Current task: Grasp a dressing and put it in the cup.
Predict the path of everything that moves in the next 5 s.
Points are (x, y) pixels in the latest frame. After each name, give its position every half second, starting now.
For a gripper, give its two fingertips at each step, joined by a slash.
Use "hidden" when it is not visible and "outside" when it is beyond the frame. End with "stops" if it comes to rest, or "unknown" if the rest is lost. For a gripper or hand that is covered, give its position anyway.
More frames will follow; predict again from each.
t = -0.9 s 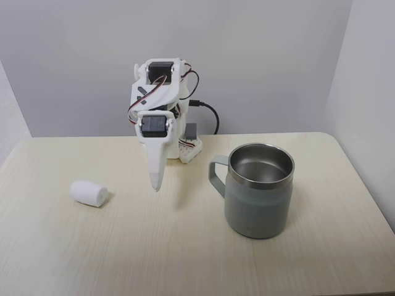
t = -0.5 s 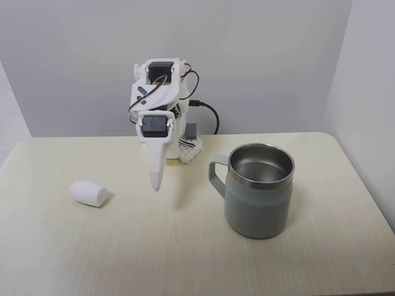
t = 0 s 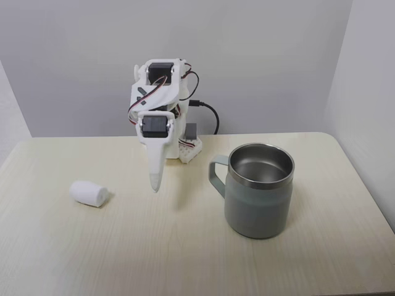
white gauze roll: (89, 194) (89, 194) (89, 194) (89, 194) (89, 194) (89, 194) (90, 190) (92, 181) (86, 158) (89, 131) (152, 118)
white robot gripper: (156, 192)/(156, 187) (139, 142)/(141, 140) (110, 144)/(115, 141) (82, 145)/(89, 141) (72, 175)/(87, 161) (71, 202)/(91, 180) (77, 203)/(94, 184) (84, 191)/(95, 176) (80, 165)/(90, 153) (83, 134)/(95, 124) (148, 122)/(152, 112)

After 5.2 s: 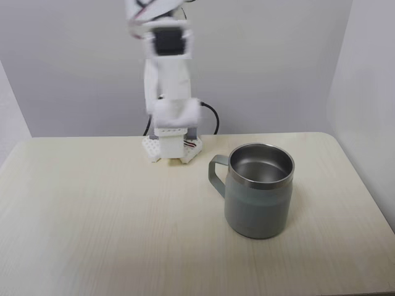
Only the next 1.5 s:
white gauze roll: (177, 113) (243, 111) (267, 133) (265, 146)
white robot gripper: (175, 117)/(175, 107) (249, 114)/(235, 106) (273, 137)/(260, 128) (273, 150)/(259, 140)

